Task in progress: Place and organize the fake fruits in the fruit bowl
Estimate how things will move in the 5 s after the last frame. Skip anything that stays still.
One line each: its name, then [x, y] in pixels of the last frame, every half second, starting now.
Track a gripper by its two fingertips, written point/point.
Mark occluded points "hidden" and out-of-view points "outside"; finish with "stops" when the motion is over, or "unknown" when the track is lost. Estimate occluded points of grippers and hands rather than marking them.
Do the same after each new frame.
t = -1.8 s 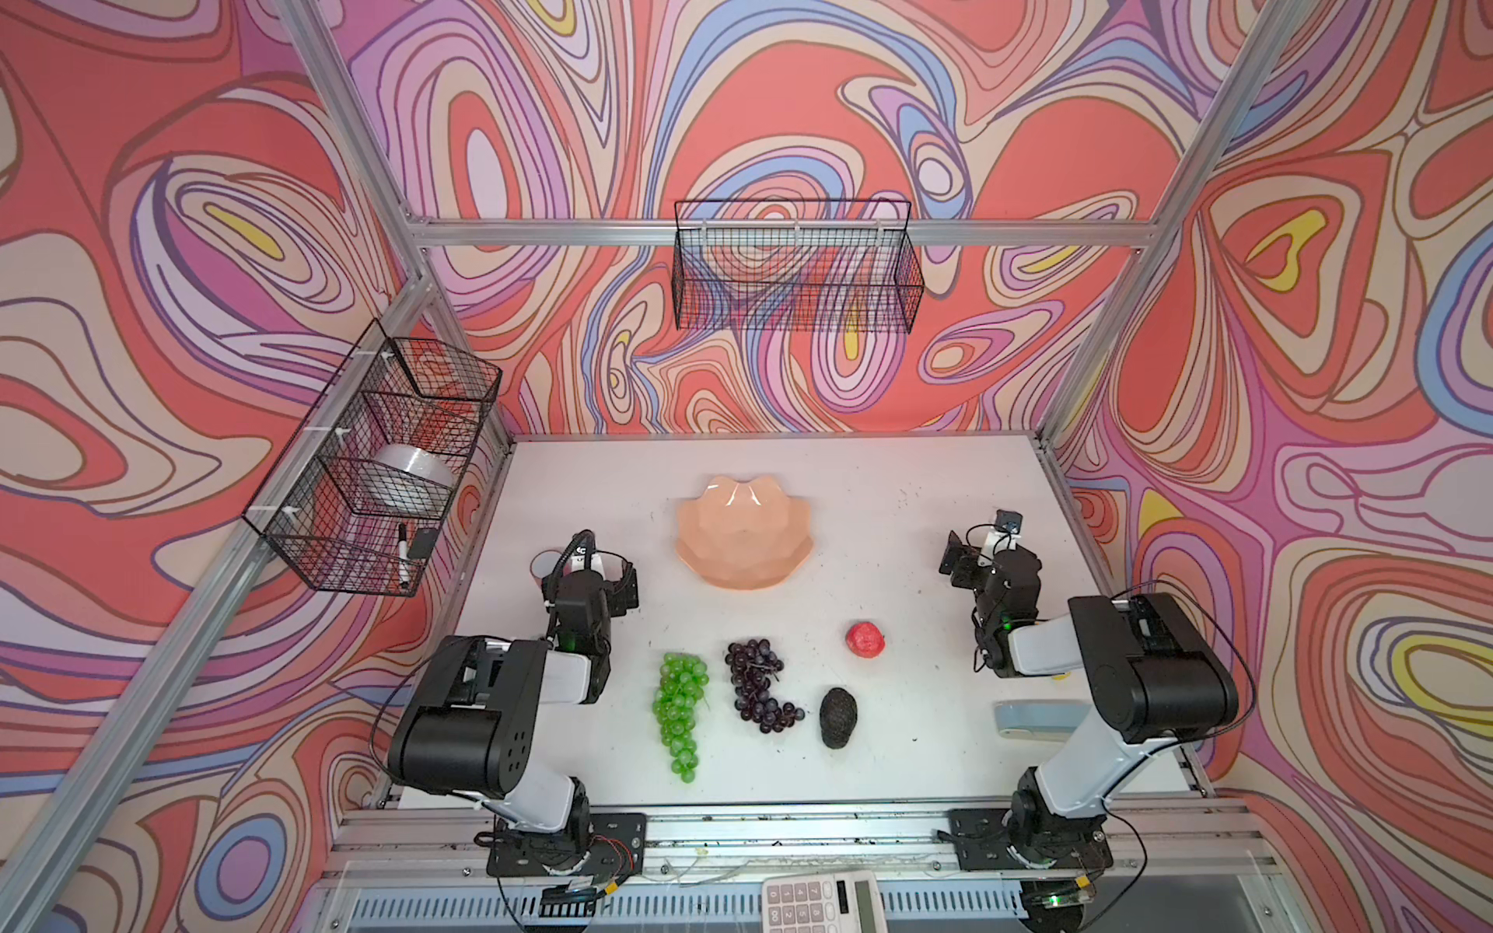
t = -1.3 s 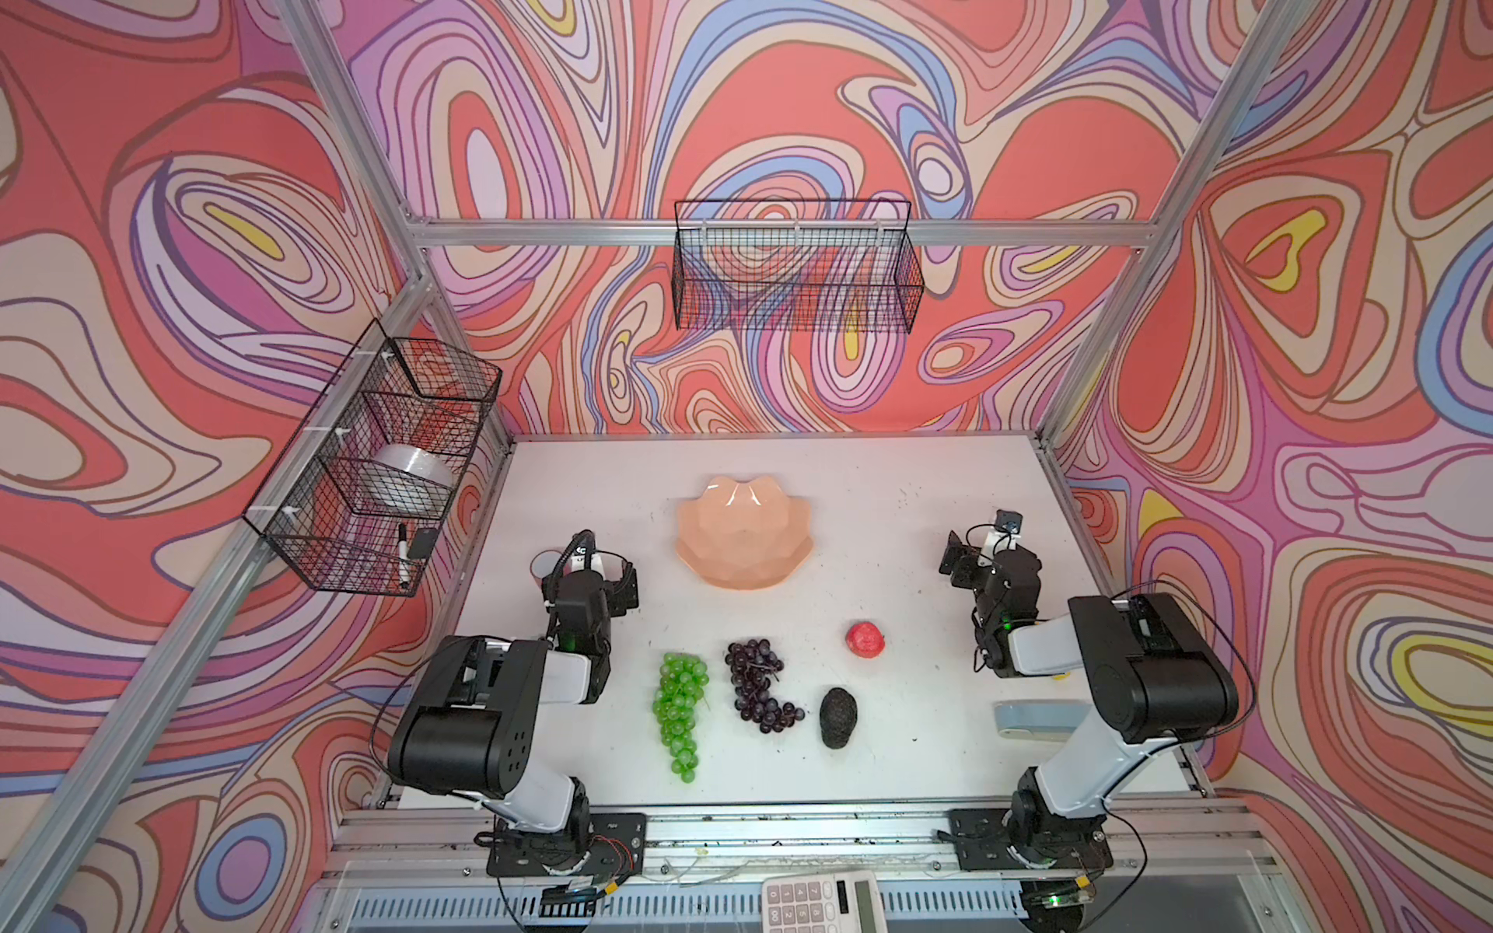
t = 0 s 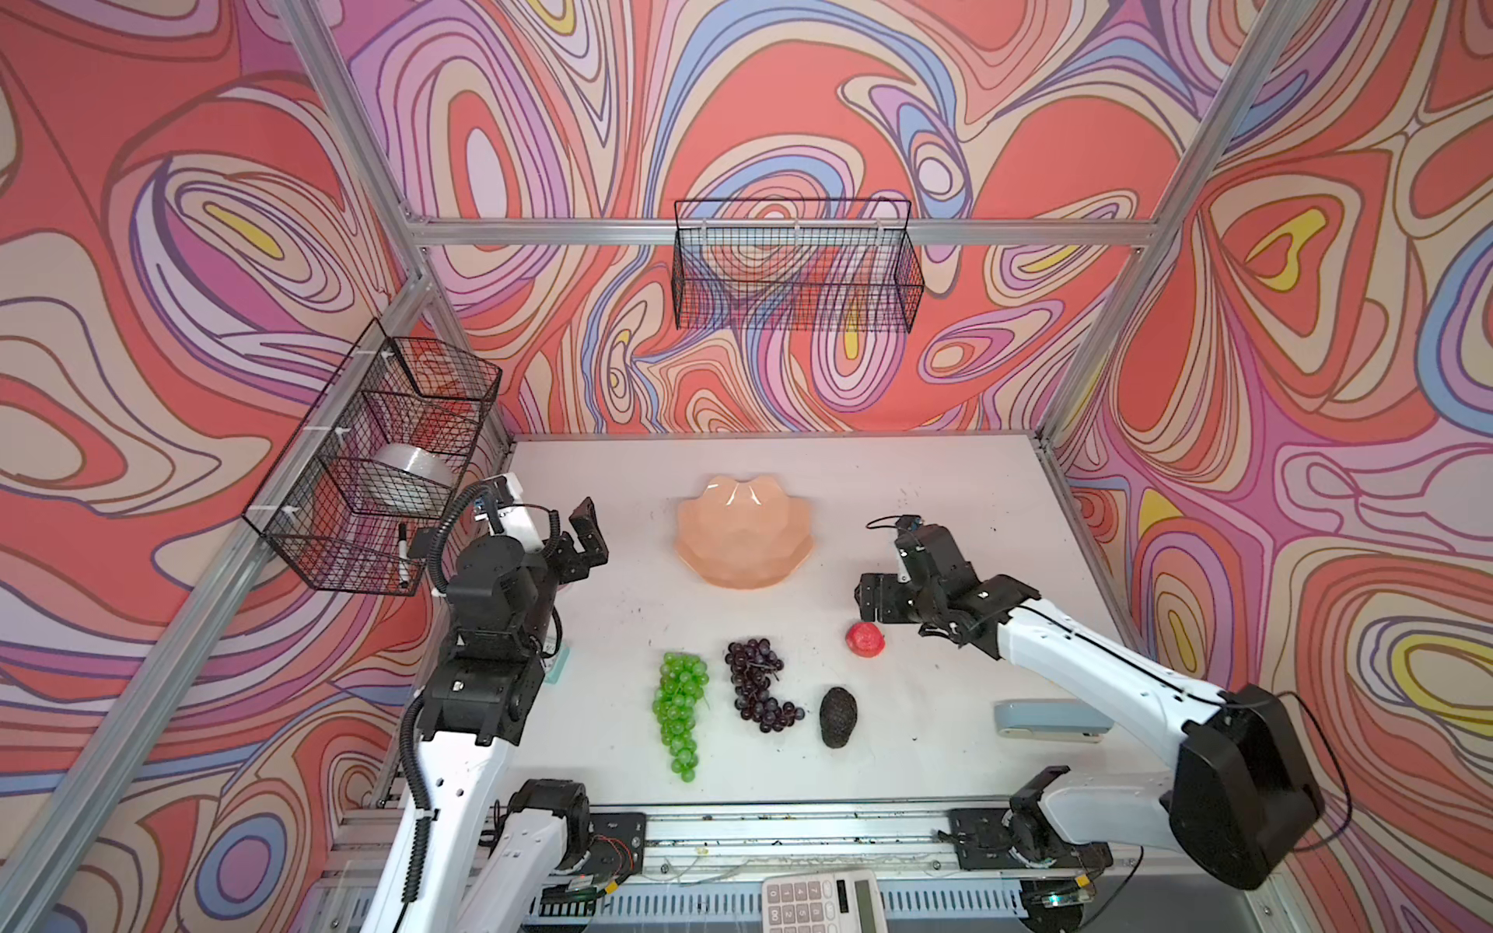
red apple: [865, 637] hidden hidden hidden hidden hidden [748, 535] stops
robot's left gripper: [519, 520]/[589, 503] [530, 530]/[600, 516] [536, 531]/[604, 519] [534, 532]/[603, 520] [518, 534]/[590, 520] [519, 534]/[590, 520] [521, 535]/[591, 520] [566, 586]/[622, 566] [635, 671]/[696, 666] [643, 699]/[704, 698] [664, 697]/[690, 696]
robot's right gripper: [857, 594]/[907, 595] [838, 637]/[880, 636] [849, 638]/[880, 638] [824, 565]/[855, 564] [747, 513]/[775, 509] [733, 517]/[759, 511] [730, 525]/[764, 517] [723, 477]/[770, 468] [811, 462]/[859, 466] [826, 474]/[874, 479] [831, 473]/[880, 479]

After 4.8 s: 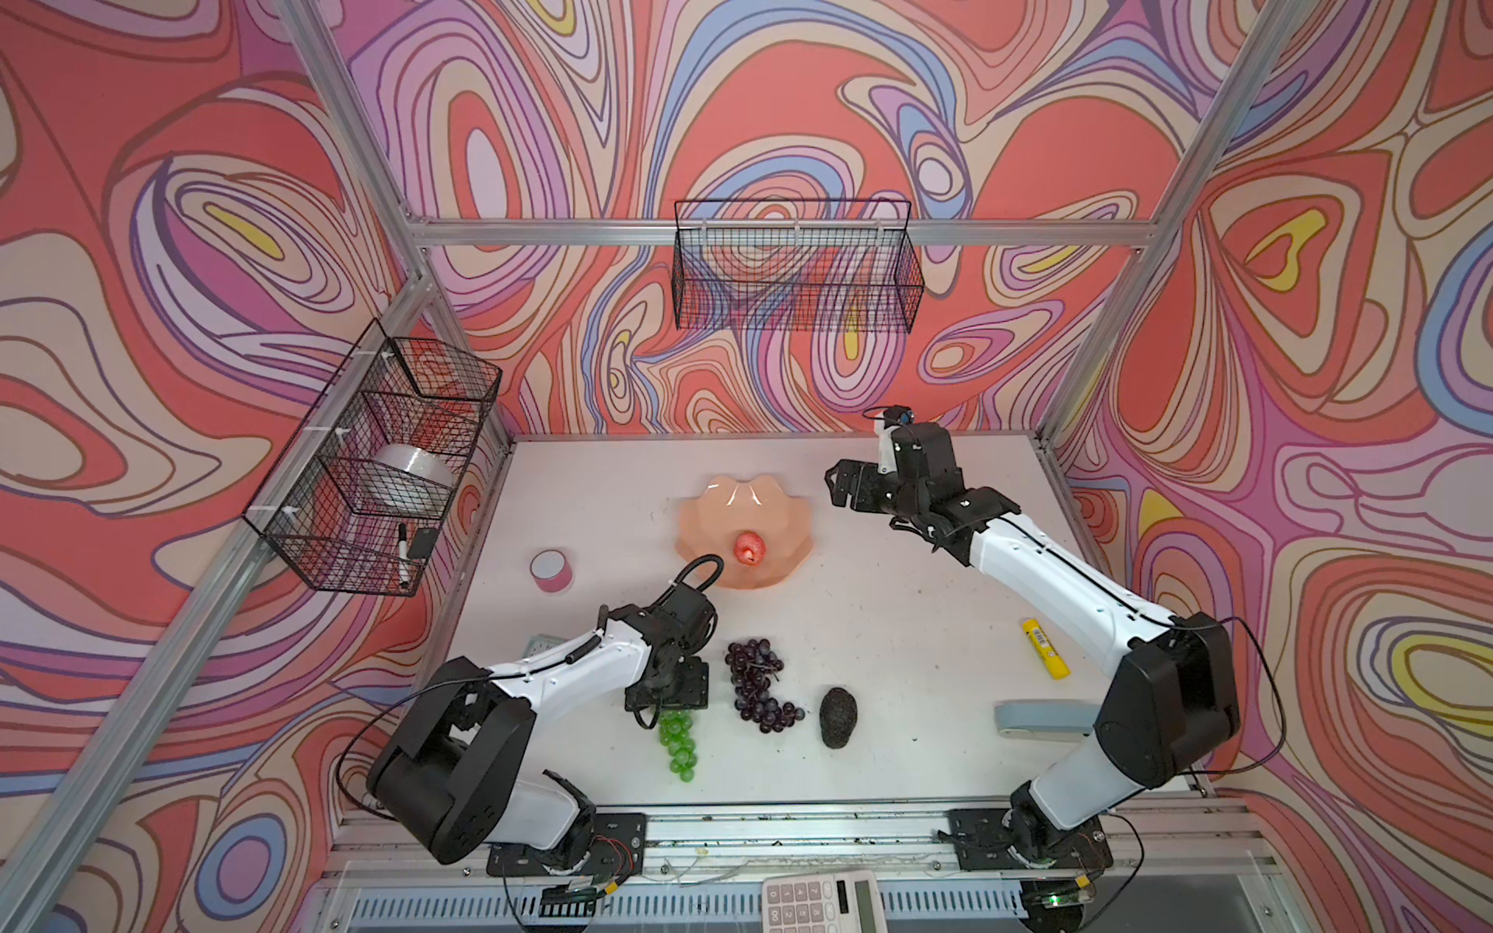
green grape bunch: [679, 711] [674, 702] [672, 620] [707, 539] [717, 527] [726, 532] stops
dark avocado: [837, 716] [837, 716] [837, 716] [837, 716] [837, 716] [837, 716] [837, 716] [837, 716] [837, 716] [837, 716] [839, 669]
robot's left gripper: [653, 702]/[699, 700] [669, 689]/[683, 688] [669, 592]/[684, 592] [712, 500]/[725, 501] [714, 504]/[727, 505] [711, 518]/[736, 521] [707, 516]/[749, 520] [710, 492]/[761, 493] [672, 450]/[731, 450] [608, 482]/[673, 472] [581, 500]/[647, 486]
robot's right gripper: [827, 475]/[876, 480] [833, 473]/[882, 478] [832, 476]/[882, 481] [852, 511]/[903, 514] [861, 576]/[911, 578] [857, 632]/[906, 635] [854, 647]/[904, 649] [825, 687]/[878, 684] [813, 711]/[863, 709] [818, 711]/[852, 711] [829, 679]/[855, 680]

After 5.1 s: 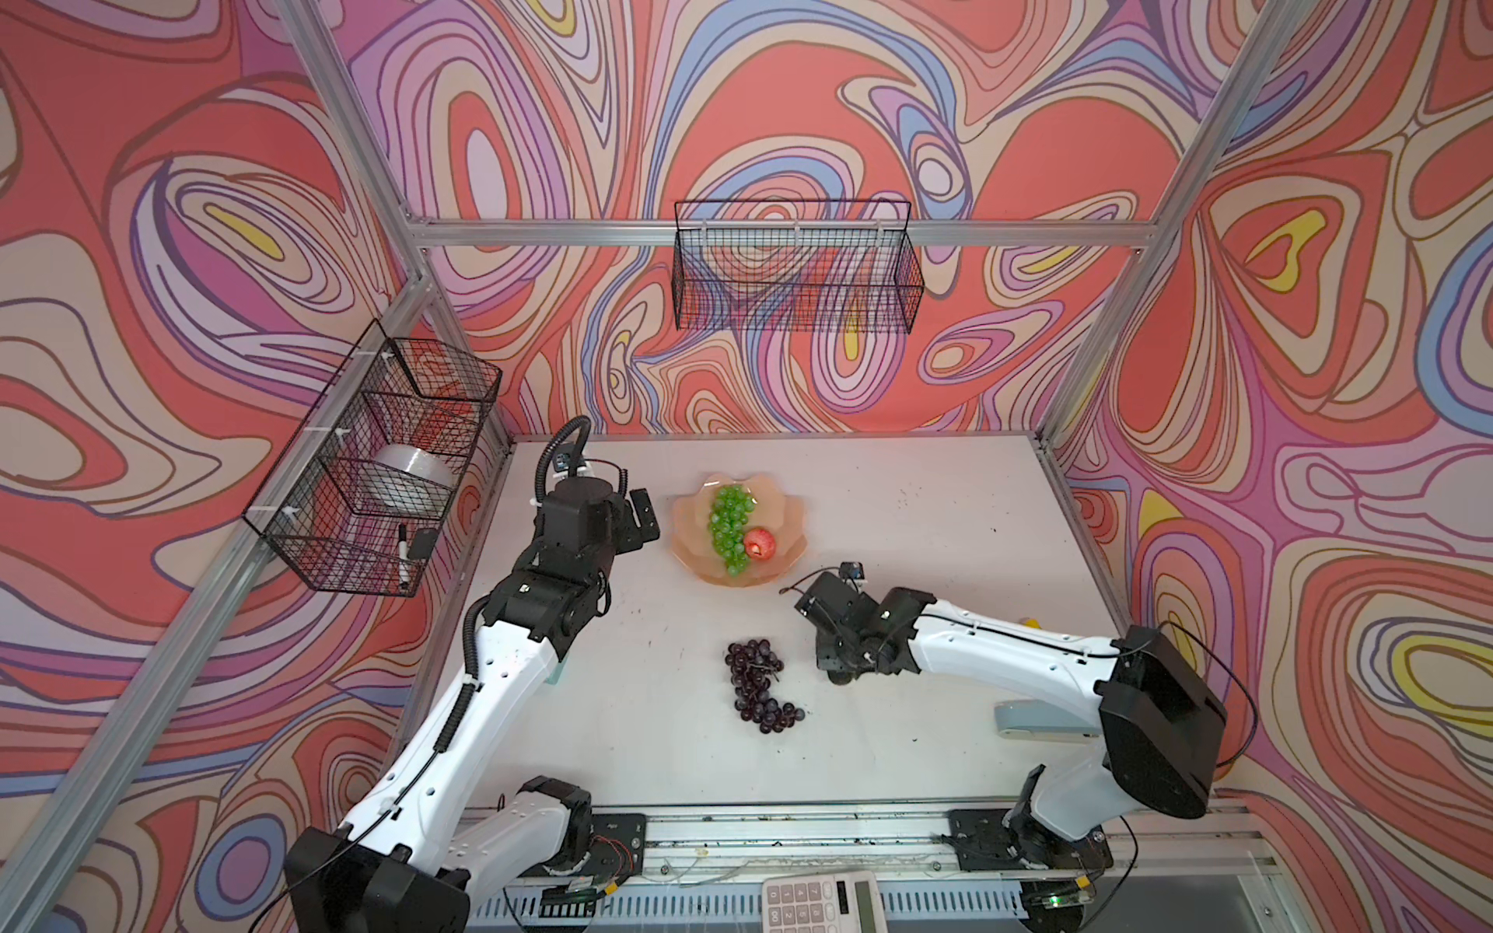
dark avocado: [840, 658] [777, 506] [765, 504] [758, 511] stops
dark purple grape bunch: [758, 686] [758, 686] [758, 686] [758, 686] [758, 686] [758, 686] [758, 686] [754, 685] [719, 640] [674, 562] [700, 529]
robot's left gripper: [576, 509]/[641, 493] [552, 552]/[619, 531] [549, 589]/[615, 567] [591, 620]/[651, 601] [663, 660]/[721, 653] [705, 670]/[764, 663] [724, 679]/[781, 671] [740, 678]/[760, 675] [703, 618]/[723, 617] [666, 540]/[687, 539] [693, 512]/[712, 510]
robot's right gripper: [827, 648]/[853, 649] [766, 501]/[789, 499] [756, 497]/[777, 494] [742, 495]/[779, 490] [773, 447]/[824, 446] [850, 497]/[902, 505] [864, 503]/[916, 512] [865, 501]/[917, 511] [864, 501]/[916, 510] [866, 499]/[917, 509] [877, 503]/[929, 513]

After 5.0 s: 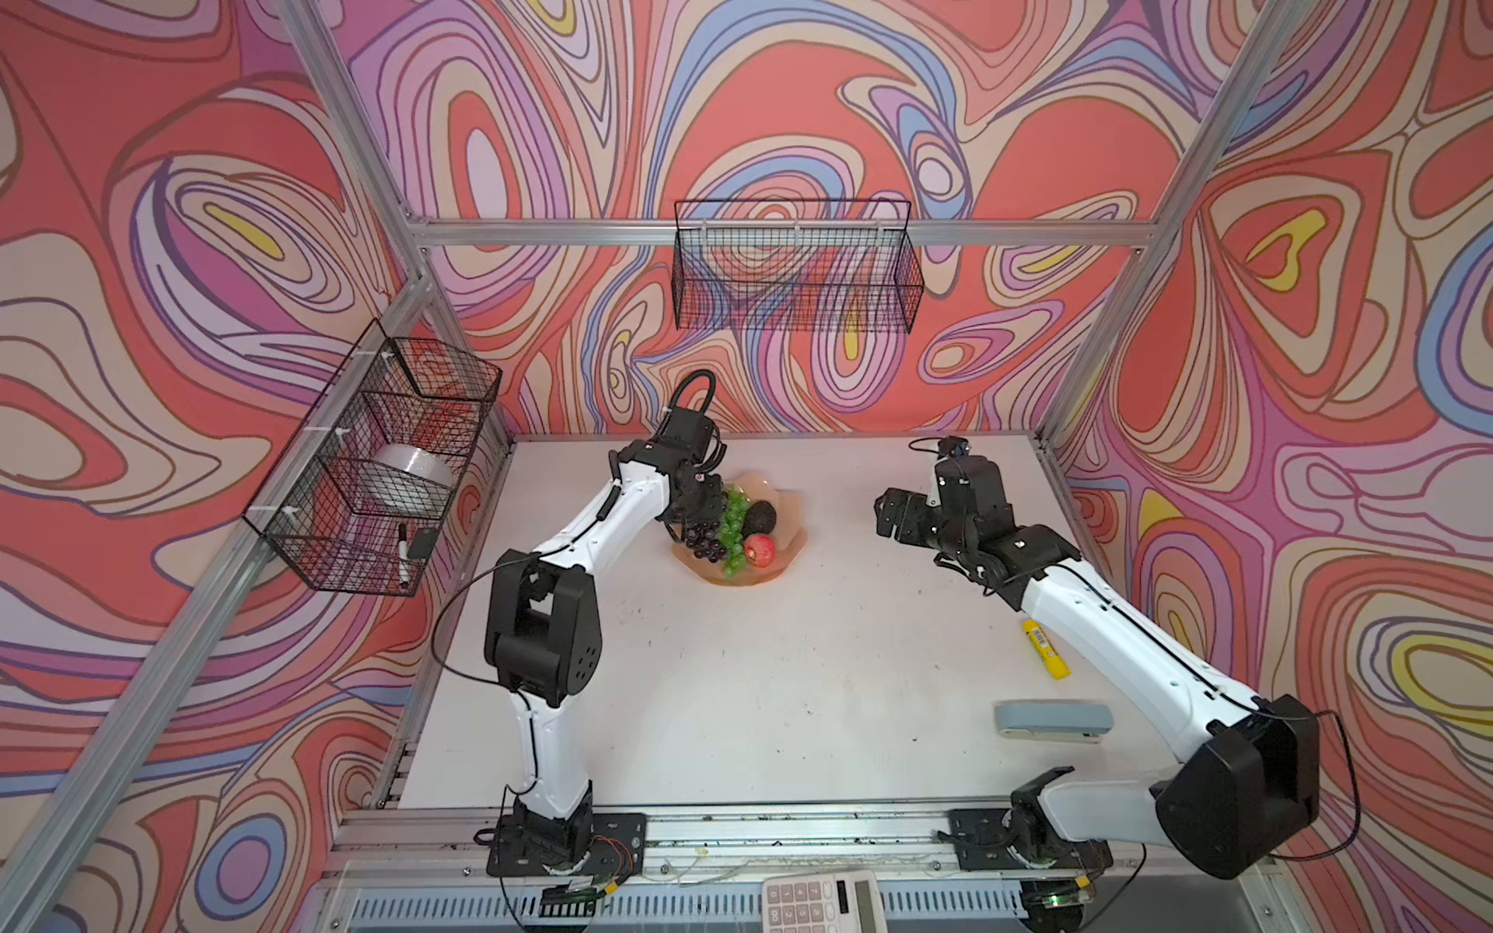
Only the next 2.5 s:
robot's left gripper: [693, 512]/[712, 510] [679, 518]/[716, 512] [671, 515]/[723, 506] [607, 520]/[668, 523] [556, 565]/[617, 559] [562, 572]/[620, 566]
robot's right gripper: [877, 503]/[929, 513] [880, 505]/[932, 515] [881, 505]/[936, 513] [925, 505]/[982, 513] [945, 541]/[1000, 549] [947, 540]/[1000, 547]

